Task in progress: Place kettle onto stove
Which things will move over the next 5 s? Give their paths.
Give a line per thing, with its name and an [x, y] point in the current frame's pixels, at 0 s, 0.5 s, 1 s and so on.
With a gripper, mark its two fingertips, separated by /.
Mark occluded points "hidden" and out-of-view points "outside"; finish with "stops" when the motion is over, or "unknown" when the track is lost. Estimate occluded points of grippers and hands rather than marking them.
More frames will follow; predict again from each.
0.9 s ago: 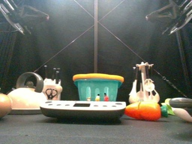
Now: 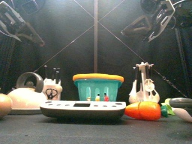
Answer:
cream toy kettle with gray handle: [27, 97] [27, 97] [27, 97] [27, 97] [27, 97] [26, 96] [32, 86] [43, 67] [68, 69] [80, 74] [88, 82]
left gripper: [44, 44]/[43, 46] [36, 62]/[38, 61] [28, 71]/[40, 71] [27, 74]/[38, 74] [28, 77]/[35, 75] [30, 77]/[33, 75] [37, 69]/[40, 67] [49, 49]/[51, 49] [70, 50]/[72, 51] [82, 55]/[84, 56] [91, 61]/[92, 62]
right gripper: [121, 32]/[123, 34] [125, 38]/[126, 40] [125, 39]/[126, 41] [125, 41]/[127, 43] [126, 43]/[127, 45] [126, 43]/[128, 45] [127, 44]/[128, 46] [127, 44]/[128, 46] [131, 50]/[132, 52] [135, 51]/[136, 53] [139, 55]/[141, 57]

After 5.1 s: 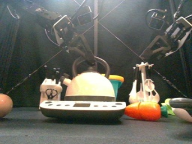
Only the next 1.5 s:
left gripper: [93, 63]/[94, 63] [87, 56]/[89, 61] [80, 50]/[83, 58] [77, 46]/[80, 56]
right gripper: [140, 57]/[142, 58] [138, 54]/[139, 56] [135, 51]/[136, 53] [133, 50]/[134, 51]

